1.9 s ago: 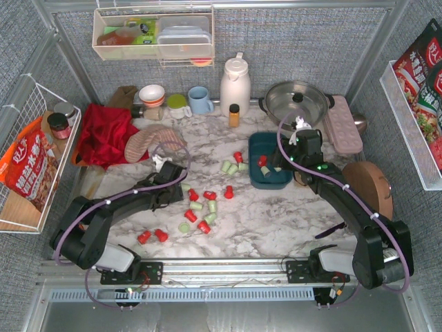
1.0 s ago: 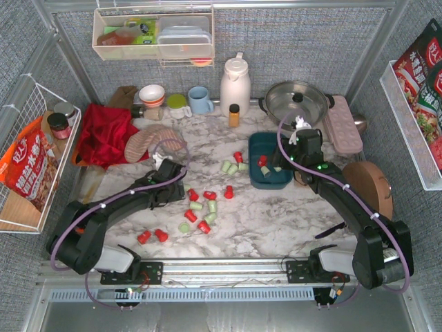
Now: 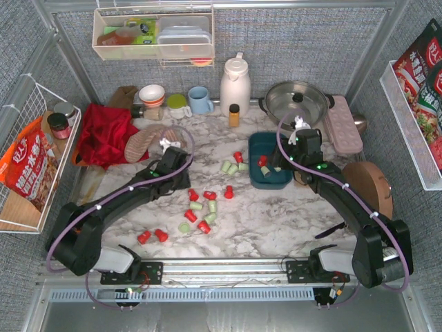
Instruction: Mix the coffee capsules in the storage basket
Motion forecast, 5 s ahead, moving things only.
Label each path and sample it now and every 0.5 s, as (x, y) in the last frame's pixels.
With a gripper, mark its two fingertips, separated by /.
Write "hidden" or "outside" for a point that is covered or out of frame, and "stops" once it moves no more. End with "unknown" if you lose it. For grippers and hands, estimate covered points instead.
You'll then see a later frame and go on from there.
green coffee capsule: (184, 228) (184, 228) (184, 228) (184, 228) (184, 228) (184, 228) hidden hidden hidden (277, 153) (277, 153)
robot's left gripper: (181, 183)/(190, 181) (221, 165)/(230, 168) (253, 145)/(265, 153) (225, 156)/(247, 162) (174, 211)/(188, 204) (173, 230)/(189, 225) (178, 230)/(192, 227) (182, 224)/(192, 223) (234, 151)/(246, 151) (248, 149)/(268, 151) (215, 195)/(233, 196)
robot's right gripper: (268, 157)/(280, 158) (260, 156)/(271, 157) (273, 155)/(284, 156) (278, 156)/(291, 158) (276, 156)/(288, 158) (274, 157)/(286, 158) (273, 158)/(285, 159) (273, 157)/(285, 158) (277, 155)/(289, 157) (282, 155)/(294, 157) (278, 157)/(290, 159)

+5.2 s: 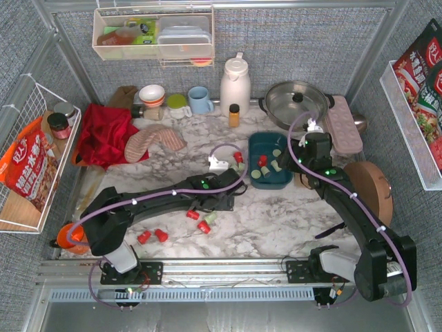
robot's left gripper: (211, 204)/(229, 205) (206, 207)/(222, 207) (208, 206)/(216, 206) (235, 175)/(243, 175) (260, 139)/(274, 140) (238, 148)/(254, 149) (199, 177)/(215, 178) (174, 178)/(193, 178) (167, 185)/(186, 184) (165, 188)/(184, 186) (165, 189)/(184, 187)
robot's right gripper: (277, 157)/(289, 159) (276, 157)/(288, 160) (276, 158)/(288, 160) (276, 157)/(288, 159) (281, 154)/(294, 157) (276, 158)/(288, 160) (245, 168)/(256, 165) (225, 181)/(236, 178) (224, 185)/(234, 182) (224, 192)/(233, 190) (232, 166)/(239, 166)

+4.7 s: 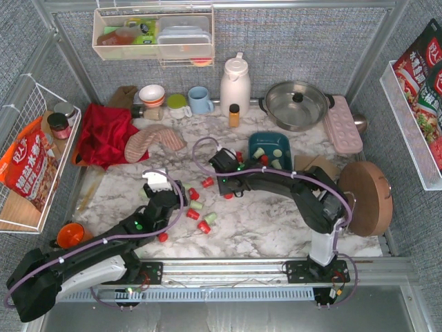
red coffee capsule: (228, 193) hidden (267, 179) stops
green coffee capsule: hidden (233, 169) (233, 169) (233, 169) hidden hidden hidden hidden (267, 172) hidden hidden
robot's left gripper: (165, 189)/(184, 187) (165, 191)/(184, 188) (166, 190)/(185, 188) (167, 188)/(187, 186) (160, 191)/(180, 188) (156, 191)/(177, 188) (156, 190)/(177, 187) (155, 191)/(176, 187) (155, 192)/(176, 188) stops
robot's right gripper: (223, 191)/(229, 189) (255, 156)/(262, 155) (254, 158)/(269, 155) (227, 164)/(240, 163) (228, 166)/(239, 168) (228, 168)/(238, 170) (229, 161)/(236, 162) (261, 154)/(273, 157) (235, 157)/(248, 157) (218, 164)/(231, 164) (220, 166)/(227, 166)

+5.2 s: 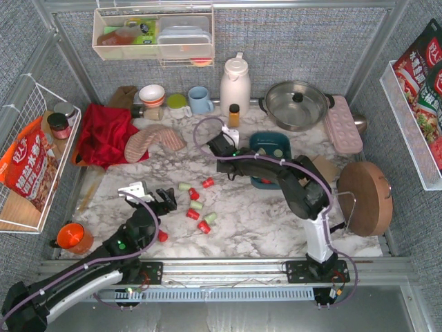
red coffee capsule: hidden (238, 156) (238, 156) hidden hidden hidden hidden (274, 168) (274, 169) hidden hidden
robot's right gripper: (223, 165)/(229, 165) (250, 152)/(257, 153) (257, 157)/(269, 157) (232, 156)/(243, 153) (233, 157)/(242, 155) (233, 158)/(239, 157) (252, 151)/(258, 150) (257, 154)/(272, 152) (231, 155)/(244, 152) (233, 160)/(246, 159) (234, 160)/(247, 159)

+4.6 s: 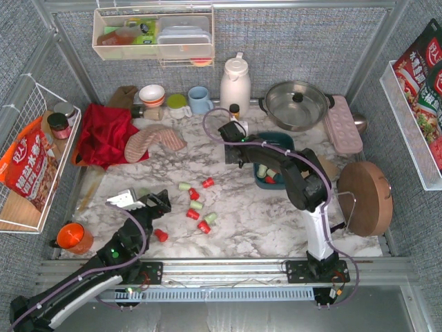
green coffee capsule: (184, 187) (184, 187) (184, 187) (184, 187) (184, 187) (184, 187) (184, 187) hidden hidden hidden (228, 180)
robot's left gripper: (146, 195)/(166, 189) (146, 195)/(165, 189) (146, 196)/(165, 189) (145, 196)/(164, 189) (145, 196)/(164, 189) (148, 196)/(167, 189) (166, 192)/(187, 187) (175, 183)/(196, 178) (178, 189)/(191, 187) (187, 176)/(199, 176) (225, 175)/(234, 185)
robot's right gripper: (233, 160)/(247, 159) (234, 159)/(246, 159) (235, 158)/(243, 157) (236, 156)/(244, 155) (257, 150)/(266, 149) (268, 153)/(283, 153) (272, 160)/(288, 159) (271, 162)/(287, 161) (269, 161)/(285, 160) (263, 161)/(278, 159) (235, 172)/(244, 167)

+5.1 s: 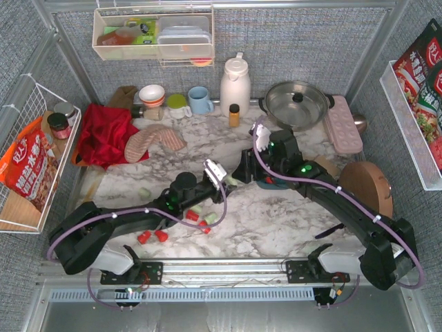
red coffee capsule: hidden hidden hidden hidden hidden hidden hidden hidden (228, 183) (235, 183) (241, 181)
robot's left gripper: (228, 175)/(236, 186) (237, 173)/(244, 185) (232, 167)/(246, 184) (196, 174)/(219, 179) (182, 202)/(205, 203) (177, 194)/(199, 195) (185, 194)/(198, 195) (196, 180)/(207, 183) (228, 177)/(235, 187) (236, 175)/(243, 187) (226, 168)/(242, 189)
robot's right gripper: (233, 174)/(242, 169) (233, 181)/(241, 176) (238, 177)/(243, 175) (277, 165)/(283, 164) (271, 167)/(286, 166) (270, 167)/(284, 166) (269, 168)/(283, 167) (260, 164)/(274, 163) (238, 171)/(250, 169) (227, 183)/(237, 179) (232, 178)/(236, 177)

